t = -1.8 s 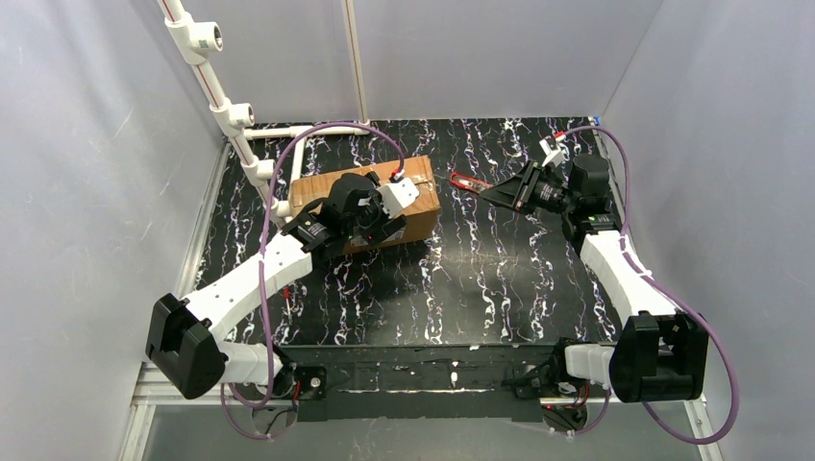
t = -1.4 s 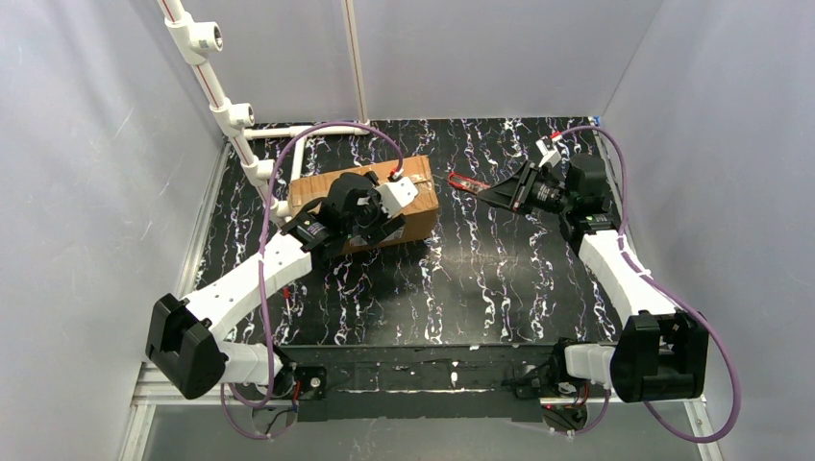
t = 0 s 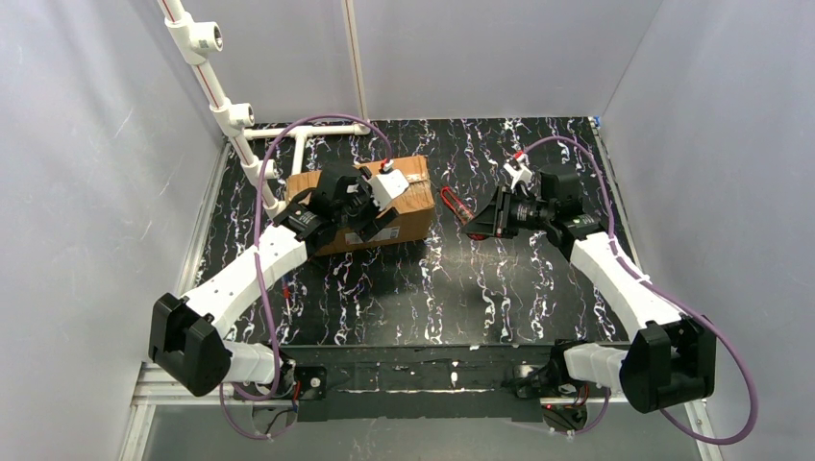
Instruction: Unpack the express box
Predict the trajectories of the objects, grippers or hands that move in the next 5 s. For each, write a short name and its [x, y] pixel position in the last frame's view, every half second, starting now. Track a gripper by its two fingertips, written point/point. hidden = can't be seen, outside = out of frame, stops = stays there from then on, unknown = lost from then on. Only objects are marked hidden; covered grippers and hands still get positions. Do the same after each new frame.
red utility knife: [460, 211] [457, 216] [455, 221] [453, 221] [450, 221] [454, 214] [460, 204] [465, 202] [469, 205] [439, 148] [417, 140]
left gripper: [396, 211]/[368, 171] [395, 212]/[367, 171] [394, 213]/[366, 172] [393, 212]/[365, 171] [392, 212]/[365, 171] [395, 207]/[367, 169] [398, 201]/[369, 168] [402, 201]/[381, 168] [405, 207]/[402, 171] [440, 161]/[433, 155] [425, 140]/[416, 134]
right gripper: [462, 229]/[470, 222] [459, 235]/[468, 227] [456, 241]/[465, 233] [454, 242]/[463, 235] [452, 243]/[462, 235] [456, 238]/[467, 231] [465, 230]/[477, 225] [470, 229]/[483, 224] [472, 233]/[485, 229] [437, 188]/[448, 181] [422, 178]/[435, 170]

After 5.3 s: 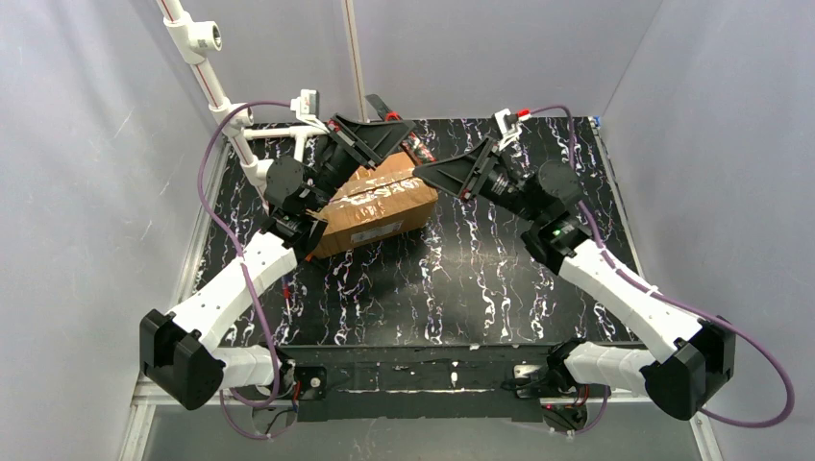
red utility knife: [404, 135] [390, 121] [377, 110] [390, 104] [478, 88] [473, 132] [466, 141] [460, 154] [457, 167] [462, 159] [461, 148]
left gripper: [415, 127]/[406, 121] [405, 113]/[396, 108] [395, 100]/[387, 97] [392, 112]/[385, 111] [409, 187]/[395, 181] [404, 192]/[379, 172] [396, 203]/[372, 177] [397, 200]/[372, 172] [399, 198]/[373, 170] [398, 192]/[372, 165] [397, 187]/[371, 162]
right gripper: [414, 172]/[427, 164] [407, 138]/[417, 132] [399, 109]/[407, 104] [414, 97]/[421, 90] [495, 83]/[493, 71] [484, 125]/[479, 113] [476, 134]/[470, 123] [473, 150]/[467, 139] [472, 163]/[464, 152] [476, 153]/[468, 142] [473, 143]/[465, 130]

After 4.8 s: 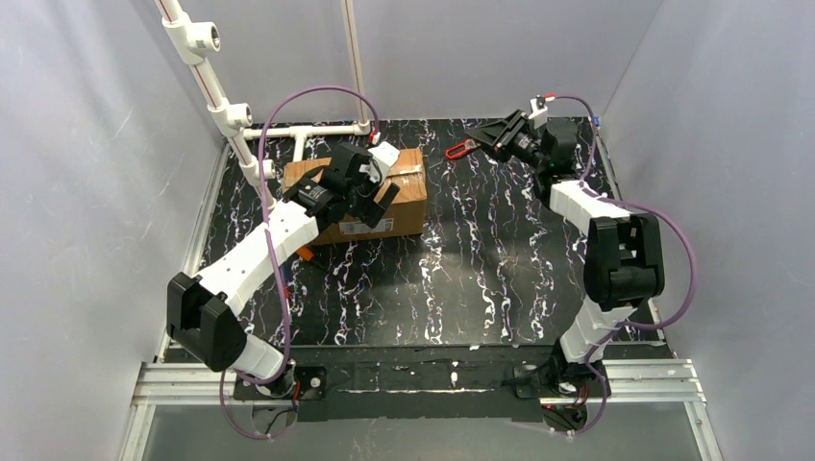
right gripper: [475, 144]/[467, 131] [471, 142]/[463, 129] [468, 140]/[459, 127] [466, 138]/[457, 125] [466, 137]/[457, 124] [465, 135]/[455, 123] [464, 134]/[454, 121] [466, 132]/[458, 119] [465, 133]/[456, 120] [463, 134]/[454, 121] [465, 145]/[456, 131]

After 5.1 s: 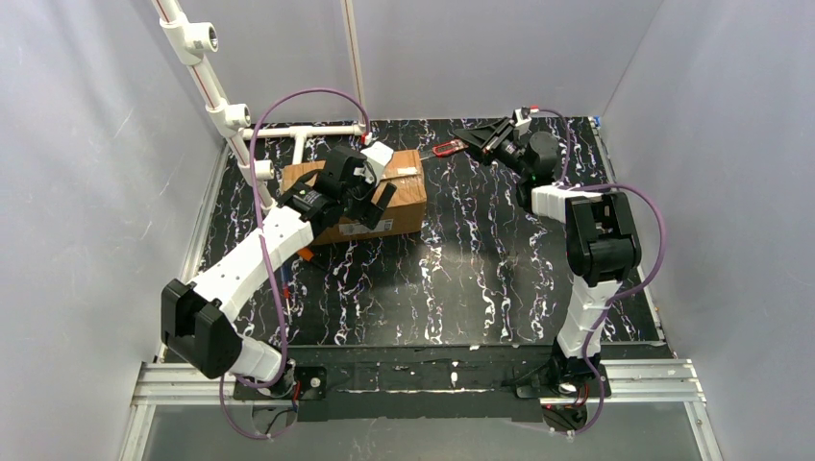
red utility knife: [451, 148] [446, 154] [447, 162] [446, 162] [447, 165] [449, 168] [451, 171] [451, 173] [449, 174] [447, 163] [475, 142]
left gripper: [393, 186]/[368, 162] [395, 185]/[369, 160] [395, 185]/[369, 160] [395, 185]/[369, 160] [397, 182]/[371, 158] [398, 179]/[373, 155] [399, 178]/[374, 154] [400, 176]/[374, 151] [419, 198]/[397, 173] [427, 204]/[407, 180] [423, 194]/[402, 170]
right gripper: [465, 146]/[456, 132] [460, 151]/[450, 139] [460, 158]/[450, 145] [460, 158]/[450, 145] [461, 161]/[452, 150] [463, 165]/[454, 155] [465, 169]/[456, 159] [467, 172]/[459, 161] [461, 172]/[453, 163] [460, 159]/[452, 149] [487, 137]/[480, 128]

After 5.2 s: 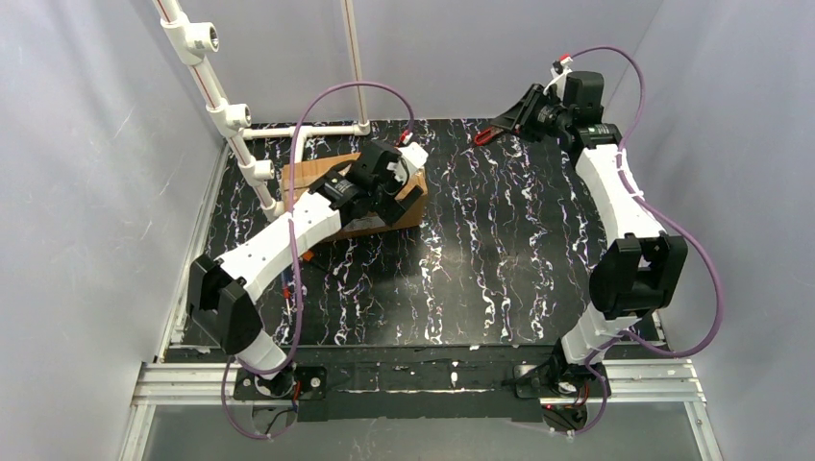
taped brown cardboard box: [354, 196] [355, 196] [357, 196] [358, 195] [367, 192] [397, 188] [423, 187] [416, 199] [397, 218] [391, 230] [395, 238]
red utility knife: [489, 134] [454, 169] [419, 205] [387, 236] [391, 219] hidden hidden hidden [396, 159] [399, 162] [406, 168]
left gripper: [422, 190]/[399, 166] [409, 158]/[388, 142] [397, 127]/[377, 118] [386, 98]/[367, 97] [387, 149]/[378, 142] [409, 152]/[391, 163] [432, 162]/[414, 177] [425, 185]/[405, 197] [409, 220]/[396, 213] [410, 225]/[399, 212] [419, 208]/[409, 197]
right gripper: [500, 130]/[493, 121] [467, 166]/[460, 157] [433, 203]/[427, 194] [402, 235]/[397, 226] [418, 209]/[414, 200] [439, 182]/[435, 173] [436, 147]/[429, 140] [423, 143]/[415, 138] [410, 146]/[400, 141] [408, 151]/[398, 146] [415, 158]/[404, 154]

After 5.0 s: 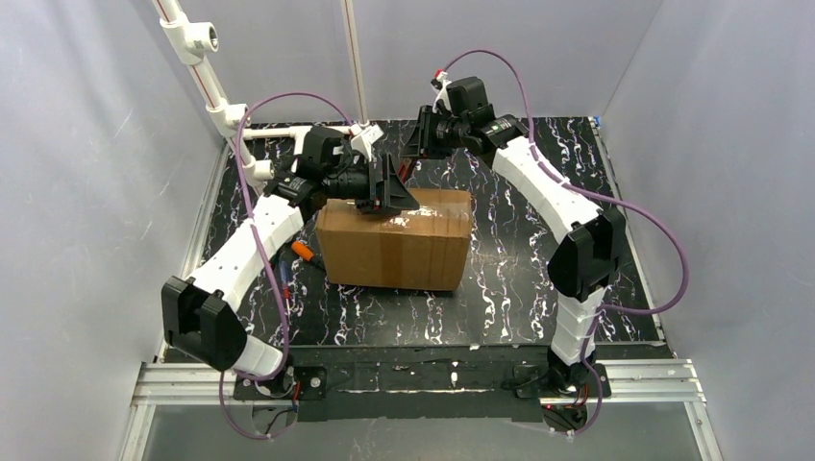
red utility knife: [406, 168] [432, 223] [462, 286] [480, 252] [498, 208] [499, 180] [484, 170] [477, 167] [477, 171] stops
left gripper: [419, 208]/[409, 197] [417, 219]/[407, 207] [414, 228]/[404, 217] stops
right gripper: [415, 158]/[404, 154] [442, 210]/[430, 206] [472, 271]/[461, 267] [492, 241]/[482, 235] [511, 202]/[502, 194] [514, 177]/[507, 166] [501, 165]/[494, 155] [494, 161]/[488, 151] [495, 165]/[489, 154] [494, 168]/[486, 157] [492, 171]/[484, 160]

